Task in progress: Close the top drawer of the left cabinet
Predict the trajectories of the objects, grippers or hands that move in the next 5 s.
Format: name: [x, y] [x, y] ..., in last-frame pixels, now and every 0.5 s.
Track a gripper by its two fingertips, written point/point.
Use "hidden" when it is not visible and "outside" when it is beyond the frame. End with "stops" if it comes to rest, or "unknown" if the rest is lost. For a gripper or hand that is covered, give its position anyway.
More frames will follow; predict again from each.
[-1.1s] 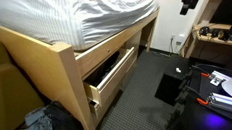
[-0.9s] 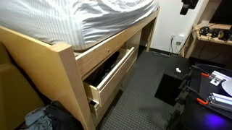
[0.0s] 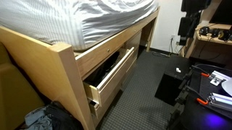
gripper: [188, 37]/[182, 44] [180, 58]/[174, 67] [180, 72]/[168, 80] [182, 80]/[167, 86] [174, 76]/[159, 78] [169, 77]/[154, 75] [168, 78]/[153, 76] [149, 76]/[137, 72] [144, 80]/[133, 76] [142, 81]/[131, 76] [142, 84]/[133, 77]

